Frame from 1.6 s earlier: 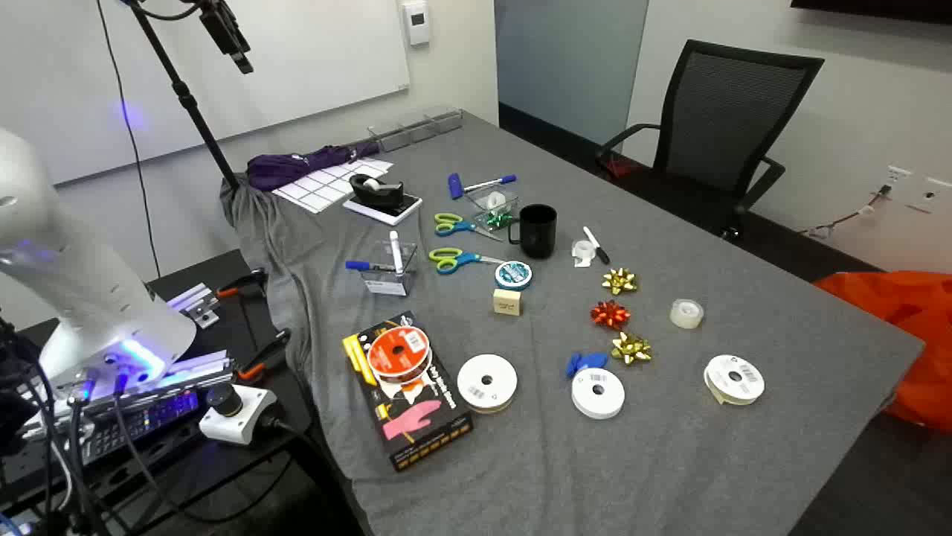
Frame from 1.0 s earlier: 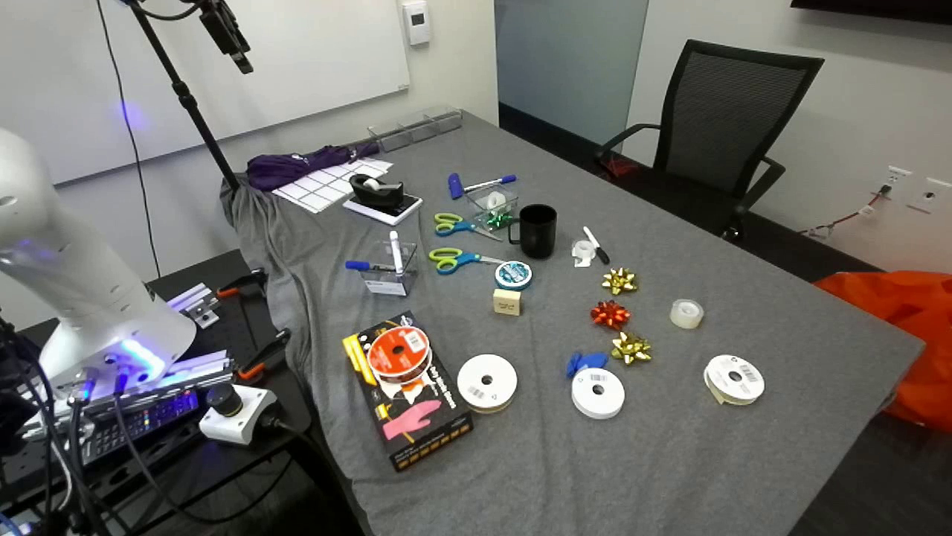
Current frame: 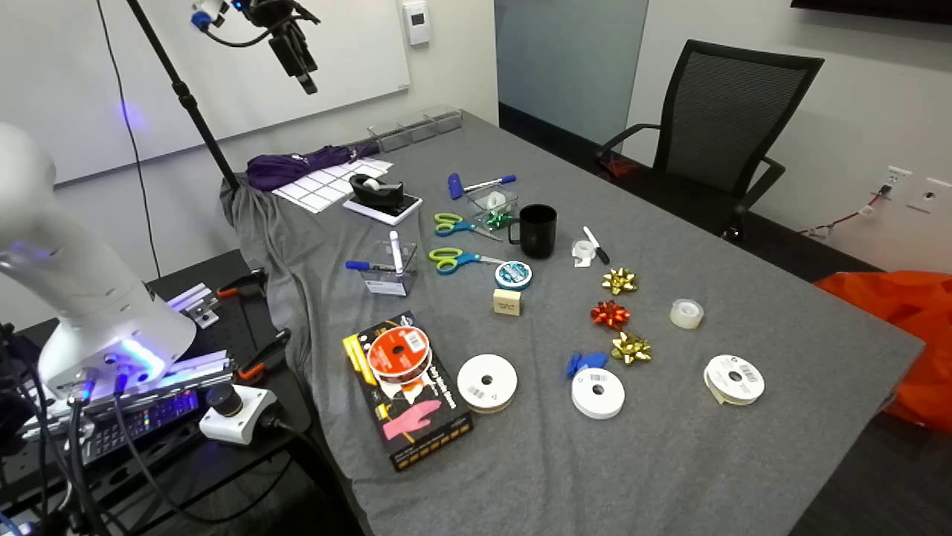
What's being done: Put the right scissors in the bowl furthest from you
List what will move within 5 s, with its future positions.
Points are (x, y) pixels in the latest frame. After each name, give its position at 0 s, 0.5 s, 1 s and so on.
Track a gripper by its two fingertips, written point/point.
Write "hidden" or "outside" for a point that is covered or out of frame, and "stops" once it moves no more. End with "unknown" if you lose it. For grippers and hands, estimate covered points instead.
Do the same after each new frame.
gripper: (313, 88)/(313, 68) (375, 125)/(376, 106) (409, 142)/(410, 122) (409, 141)/(410, 122) (422, 179)/(423, 160) (437, 214)/(437, 195) (457, 235)/(456, 216) (473, 252)/(472, 232) (478, 256)/(478, 240) (482, 259)/(481, 244) (481, 264)/(480, 249)

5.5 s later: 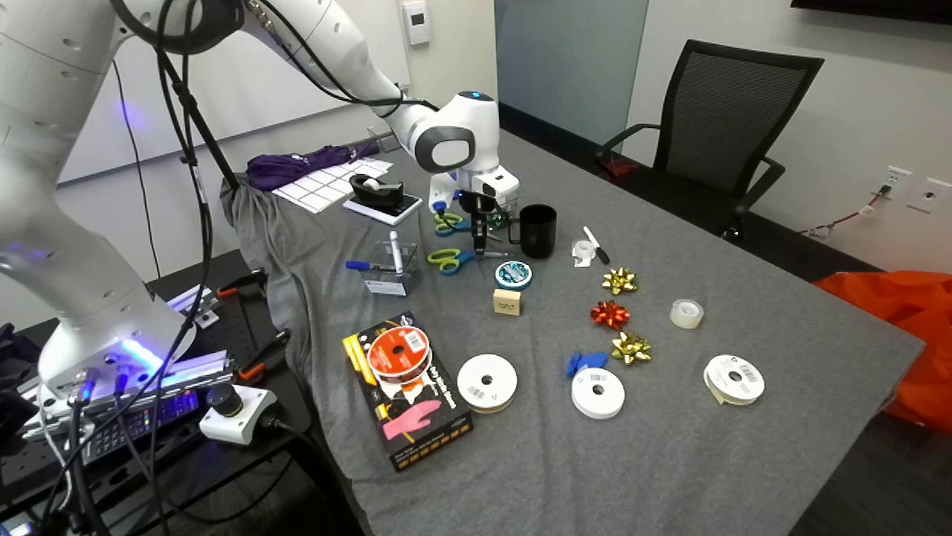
gripper: (481, 258)/(480, 252) (480, 258)/(479, 252) (471, 245)/(470, 240) (459, 231)/(459, 226) (459, 239)/(457, 227) (465, 251)/(462, 240) (463, 258)/(460, 248) (464, 258)/(461, 246) (467, 258)/(463, 245) (470, 259)/(466, 246) (469, 259)/(467, 253)

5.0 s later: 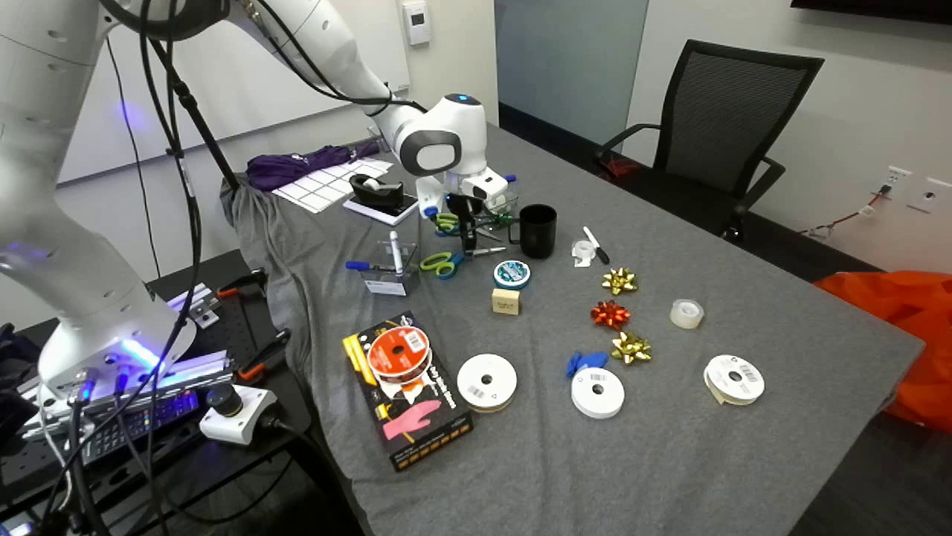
green and blue scissors: (452, 261) (452, 259) (451, 243) (445, 226) (429, 206) (412, 186) (415, 176) (435, 174) (447, 173) stops
gripper: (469, 259)/(467, 253) (469, 259)/(468, 253) (468, 243)/(467, 237) (463, 225)/(462, 219) (449, 215)/(448, 209) (431, 198)/(431, 192) (429, 169)/(431, 163) (449, 175)/(453, 169) (460, 183)/(465, 179) (456, 183)/(461, 180) (465, 183)/(470, 180)

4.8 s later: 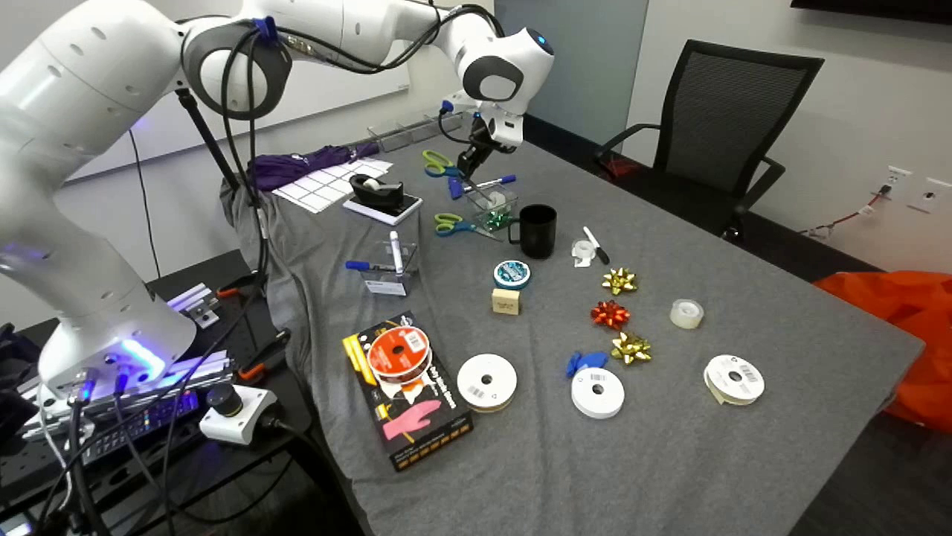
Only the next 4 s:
green and blue scissors: (451, 173) (455, 180) (454, 185) (456, 185) (462, 184) (466, 186) stops
gripper: (461, 182)/(466, 179) (466, 190)/(471, 186) (465, 194)/(469, 191) (466, 195)/(471, 191) (474, 190)/(479, 186) (476, 197)/(481, 193) (475, 200)/(484, 193) (473, 200)/(491, 185) (480, 188)/(496, 171)

